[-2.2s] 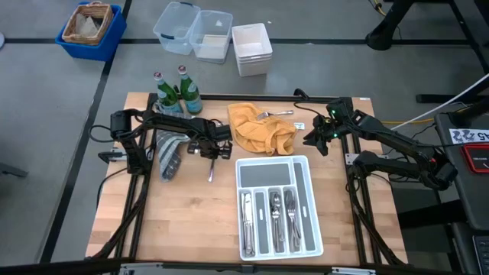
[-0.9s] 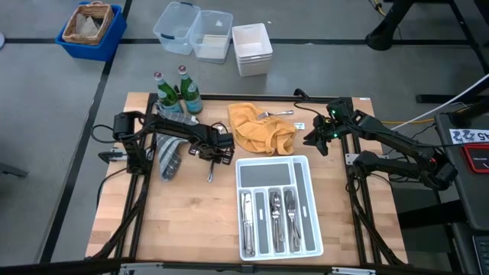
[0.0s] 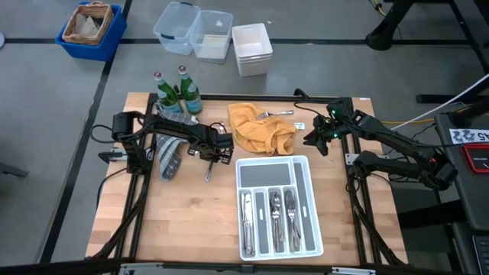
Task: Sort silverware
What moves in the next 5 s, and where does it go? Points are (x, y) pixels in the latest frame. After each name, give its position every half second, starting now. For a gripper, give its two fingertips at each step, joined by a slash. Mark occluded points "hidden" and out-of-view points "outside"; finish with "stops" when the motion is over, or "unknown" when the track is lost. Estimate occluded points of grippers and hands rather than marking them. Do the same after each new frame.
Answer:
silver table knife: (212, 157) (213, 157) (214, 156) (222, 172) (241, 205) (244, 215) (247, 222) stops
robot's left gripper: (212, 159)/(214, 159) (213, 160)/(214, 160) (214, 158)/(215, 158) (222, 173)/(224, 173) (240, 201)/(241, 201) (245, 221)/(247, 220) (244, 220)/(246, 220) (252, 215)/(254, 215) (259, 193)/(261, 193) (249, 164)/(250, 166) (242, 147)/(244, 148)
robot's right gripper: (303, 143)/(304, 139) (303, 143)/(304, 139) (303, 143)/(304, 139) (303, 143)/(304, 139) (303, 143)/(304, 139) (303, 143)/(304, 139) (304, 143)/(304, 139) (303, 133)/(305, 128) (293, 115)/(295, 110) (279, 111)/(280, 106) (276, 112)/(277, 107)

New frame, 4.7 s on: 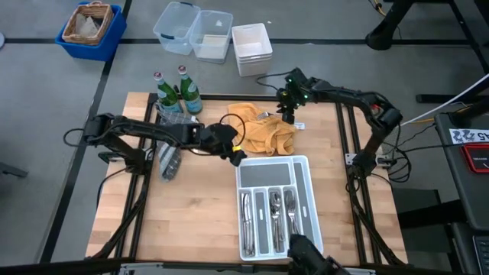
large silver fork: (274, 114) (274, 114) (274, 114) (276, 112) (279, 108) (281, 111) (282, 136) (289, 183) (292, 207) (293, 214) (293, 218)
robot's left gripper: (245, 156)/(247, 157) (242, 143)/(244, 144) (241, 140)/(243, 141) (240, 141)/(242, 142) (240, 140)/(242, 142) (240, 139)/(242, 141) (236, 141)/(238, 143) (225, 159)/(226, 161) (225, 165)/(226, 167) (224, 169)/(226, 171) (224, 169)/(226, 172)
robot's right gripper: (277, 112)/(278, 107) (275, 114)/(276, 110) (273, 117)/(274, 112) (274, 117)/(274, 114) (277, 112)/(277, 112) (280, 110)/(280, 109) (278, 139)/(278, 139) (288, 170)/(288, 170) (289, 205)/(289, 205) (287, 213)/(288, 213) (290, 219)/(290, 219)

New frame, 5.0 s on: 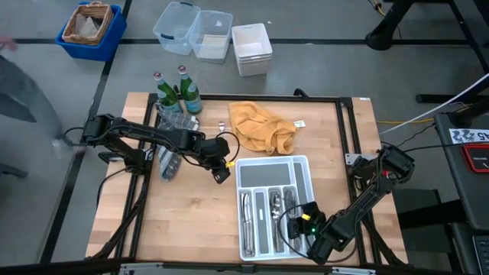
small silver fork: (222, 137) (222, 137) (222, 137) (222, 137) (222, 137) (222, 137) (222, 137) (222, 137) (222, 136) (229, 145) (235, 155)
robot's left gripper: (224, 169)/(226, 172) (224, 169)/(226, 172) (224, 169)/(226, 172) (224, 166)/(226, 168) (220, 136)/(223, 137) (220, 131)/(222, 131) (219, 133)/(222, 133) (221, 133)/(224, 133) (221, 129)/(223, 129) (222, 131)/(222, 131) (229, 134)/(229, 134)
robot's right gripper: (290, 219)/(290, 219) (290, 220)/(291, 220) (293, 220)/(295, 219) (298, 216)/(301, 214) (307, 196)/(309, 194) (310, 169)/(313, 167) (310, 158)/(313, 156) stops

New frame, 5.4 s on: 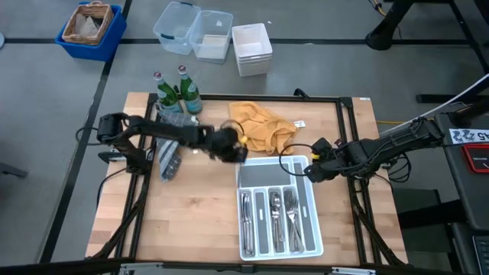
small silver fork: (240, 162) (269, 208) (286, 218) (294, 221) stops
robot's left gripper: (241, 162)/(241, 162) (265, 202)/(265, 202) (293, 211)/(293, 211) (290, 214)/(290, 214) (288, 212)/(290, 213) (291, 212)/(294, 213) (261, 184)/(265, 186) (213, 146)/(217, 148) (199, 140)/(202, 141) (195, 134)/(199, 135) (195, 126)/(198, 127)
robot's right gripper: (314, 159)/(316, 157) (309, 162)/(311, 159) (303, 168)/(305, 165) (302, 168)/(304, 165) (302, 168)/(304, 165) (303, 168)/(305, 165) (309, 165)/(310, 161) (327, 148)/(328, 145) stops

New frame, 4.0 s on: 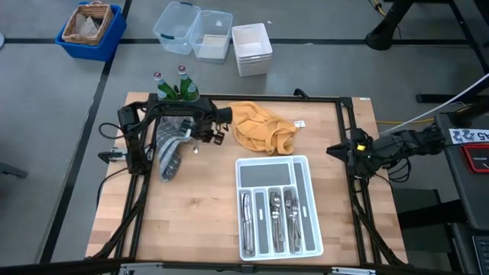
silver spoon: (195, 135) (195, 135) (196, 135) (196, 135) (196, 136) (196, 136) (203, 136) (210, 136) (222, 140) (248, 162) (262, 175)
robot's left gripper: (199, 140)/(202, 141) (195, 134)/(199, 135) (195, 126)/(198, 127) (195, 129)/(199, 129) (196, 131)/(199, 131) (195, 134)/(198, 135) (195, 134)/(198, 134) (199, 136)/(199, 136) (222, 135)/(222, 135) (249, 161)/(249, 161) (261, 171)/(261, 171)
robot's right gripper: (326, 152)/(327, 150) (329, 151)/(329, 148) (329, 151)/(329, 148) (329, 151)/(329, 148) (329, 151)/(329, 148) (329, 151)/(329, 148) (329, 151)/(329, 148) (329, 151)/(329, 148) (329, 152)/(330, 149) (334, 153)/(334, 151) (331, 166)/(329, 163)

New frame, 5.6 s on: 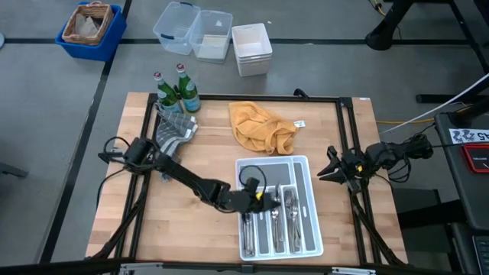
silver spoon: (279, 207) (278, 217) (277, 224) stops
robot's left gripper: (280, 204)/(280, 204) (277, 226)/(277, 226) (280, 214)/(280, 214) (278, 216)/(279, 216) (278, 215)/(280, 216) (277, 202)/(279, 206) (209, 132)/(209, 138) (179, 117)/(180, 122) (187, 139)/(188, 141) (189, 149)/(188, 153) (192, 155)/(192, 160)

